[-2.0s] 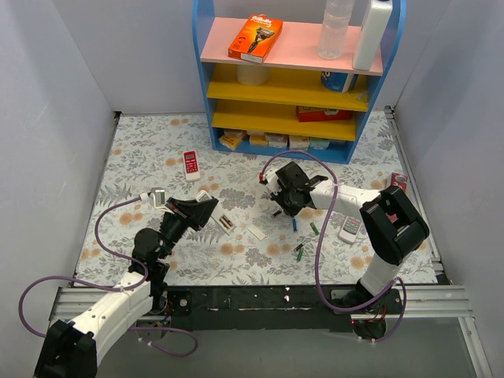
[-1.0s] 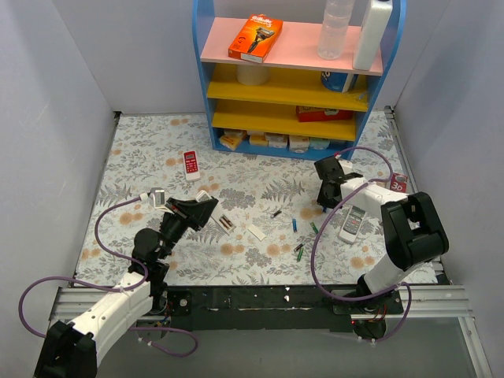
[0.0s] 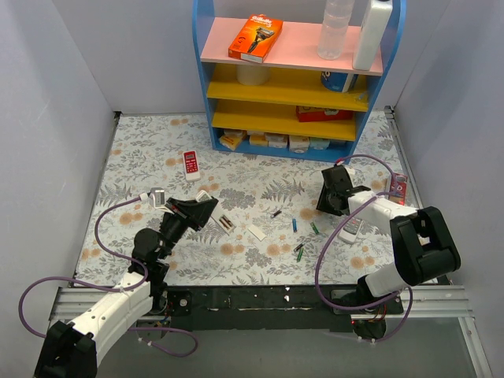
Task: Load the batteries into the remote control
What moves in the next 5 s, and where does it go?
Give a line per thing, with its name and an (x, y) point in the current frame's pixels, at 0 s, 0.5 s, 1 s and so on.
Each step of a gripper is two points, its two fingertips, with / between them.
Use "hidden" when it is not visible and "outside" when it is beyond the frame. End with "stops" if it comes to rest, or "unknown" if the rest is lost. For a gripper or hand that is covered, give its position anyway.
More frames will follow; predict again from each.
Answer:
white remote control: (216, 212) (216, 212) (216, 212) (216, 212) (216, 212) (217, 212) (219, 212) (223, 212) (230, 209) (237, 204) (233, 202)
blue battery: hidden hidden hidden (320, 198) hidden hidden hidden hidden hidden (248, 209) (240, 210)
robot's left gripper: (213, 197)/(216, 198) (214, 197)/(216, 198) (214, 197)/(216, 198) (214, 197)/(216, 198) (214, 197)/(216, 198) (214, 197)/(216, 198) (214, 197)/(217, 198) (222, 197)/(224, 198) (231, 189)/(233, 190) (239, 187)/(241, 188) (237, 186)/(238, 188)
robot's right gripper: (320, 207)/(329, 210) (310, 206)/(318, 209) (300, 205)/(308, 206) (307, 194)/(315, 187) (309, 204)/(315, 196) (311, 205)/(315, 200) (311, 203)/(312, 203) (289, 198)/(290, 197) (255, 212)/(256, 212) (247, 207)/(248, 206) (239, 208)/(240, 208)

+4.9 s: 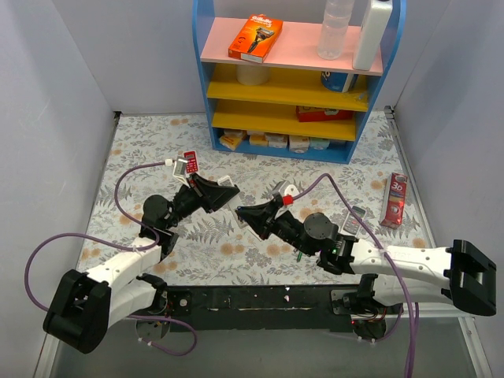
white remote control: (233, 202) (233, 203) (231, 205) (228, 208) (227, 209) stops
blue battery: (240, 210) (239, 209) (236, 213) (233, 217) (232, 220) (233, 222) stops
robot's left gripper: (237, 186)/(238, 187) (237, 187)/(239, 188) (235, 187)/(237, 189) (231, 192)/(232, 194) (232, 196)/(234, 197) (231, 197)/(232, 198) stops
robot's right gripper: (239, 209)/(240, 208) (238, 208)/(239, 207) (237, 211)/(237, 210) (233, 216)/(233, 215) (230, 220)/(231, 219) (232, 221)/(233, 220) (232, 221)/(232, 221) (231, 223)/(232, 223) stops

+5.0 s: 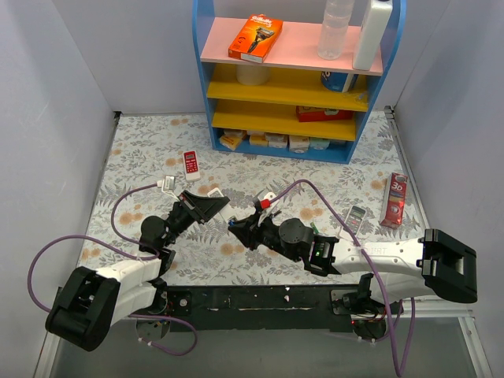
robot's right gripper: (230, 225)/(232, 222) (230, 224)/(233, 222) (231, 224)/(232, 223) (231, 223)/(233, 222) (231, 220)/(232, 219) (229, 218)/(231, 217) (226, 218)/(229, 215) (227, 218)/(231, 215) (227, 219)/(234, 213) (227, 223)/(237, 214) (236, 221)/(245, 212)

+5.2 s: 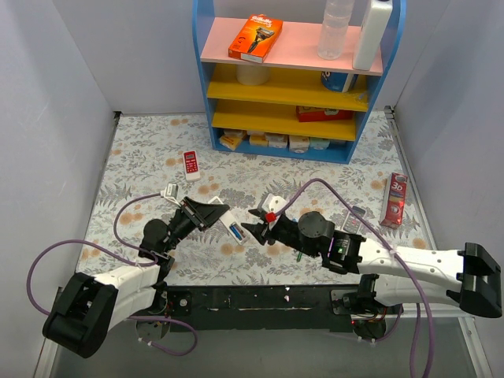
white remote control: (228, 220) (229, 218) (231, 221) (233, 221) (233, 221) (233, 221) (232, 220) (230, 216) (227, 209) (220, 213) (209, 212)
blue battery: (236, 232) (235, 232) hidden (239, 238) (239, 238) (239, 238) hidden hidden (272, 302) (272, 306) hidden
robot's left gripper: (228, 206)/(228, 205) (234, 206)/(234, 205) (236, 208)/(236, 207) (237, 208)/(237, 207) (237, 209)/(238, 209) (237, 208)/(238, 208) (237, 208)/(238, 208) (234, 201)/(235, 201) (229, 193)/(230, 193) (217, 201)/(220, 200) (200, 195)/(203, 194)
robot's right gripper: (241, 223)/(248, 211) (237, 238)/(237, 226) (237, 233)/(236, 225) (235, 233)/(234, 226) (235, 234)/(234, 228) (235, 237)/(233, 229) (233, 234)/(232, 231) (230, 238)/(230, 238) (243, 242)/(243, 233) (269, 269)/(272, 258) (271, 306)/(272, 295)

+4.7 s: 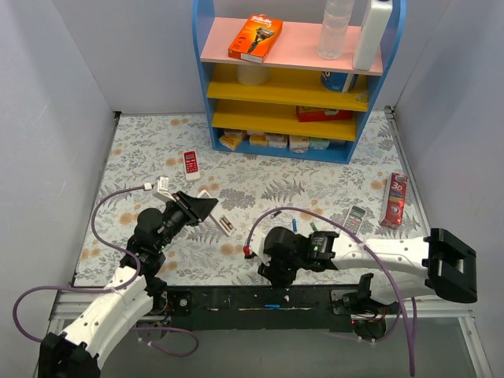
white remote control: (217, 213) (205, 211) (202, 212) (202, 212) (205, 213) (210, 214) (216, 215) stops
robot's left gripper: (213, 199)/(216, 199) (197, 196)/(200, 195) (196, 198)/(200, 197) (196, 198)/(200, 197) (197, 197)/(201, 196) (206, 201)/(209, 200) (216, 206)/(218, 206) (217, 200)/(218, 201) stops
robot's right gripper: (273, 285)/(275, 274) (267, 309)/(268, 298) (266, 309)/(267, 302) (268, 302)/(269, 297) (271, 297)/(271, 296) (260, 281)/(260, 280) (237, 227)/(237, 227) (231, 220)/(231, 220) (227, 221)/(227, 221) stops

